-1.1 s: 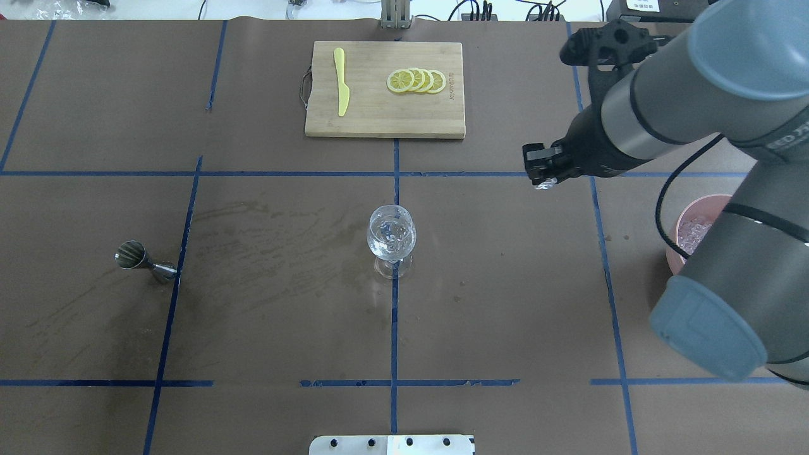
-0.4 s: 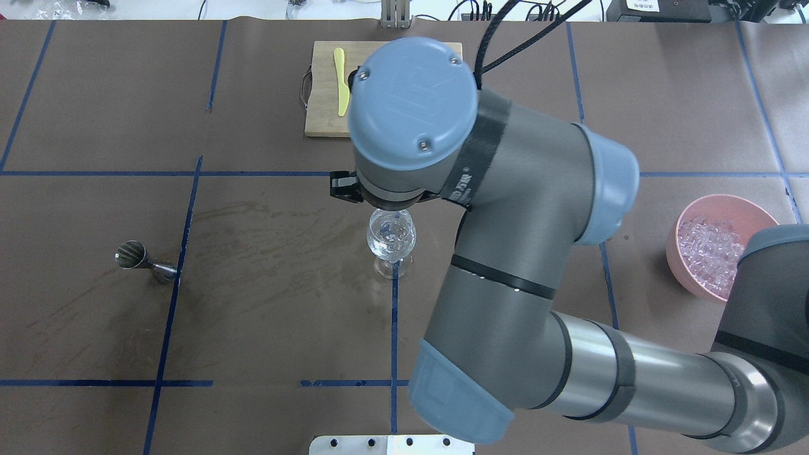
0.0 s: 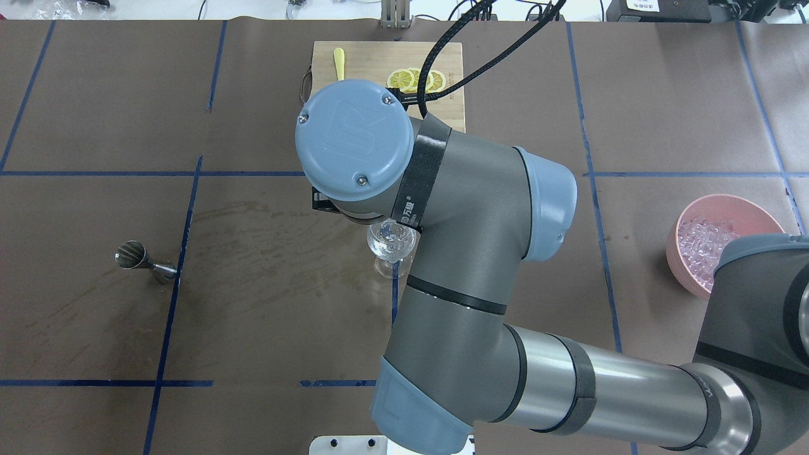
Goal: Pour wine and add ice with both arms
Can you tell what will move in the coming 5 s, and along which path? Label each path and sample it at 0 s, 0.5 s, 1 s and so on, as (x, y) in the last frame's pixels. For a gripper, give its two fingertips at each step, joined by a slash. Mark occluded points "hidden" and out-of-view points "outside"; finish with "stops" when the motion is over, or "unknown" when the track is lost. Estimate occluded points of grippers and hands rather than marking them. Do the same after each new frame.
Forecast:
robot's right gripper: (362, 208)/(379, 207) (375, 213)/(391, 213) (380, 217)/(396, 216) (359, 218)/(412, 216) (419, 178)/(480, 170) (575, 135)/(629, 118) (733, 143)/(779, 120) outside outside outside outside

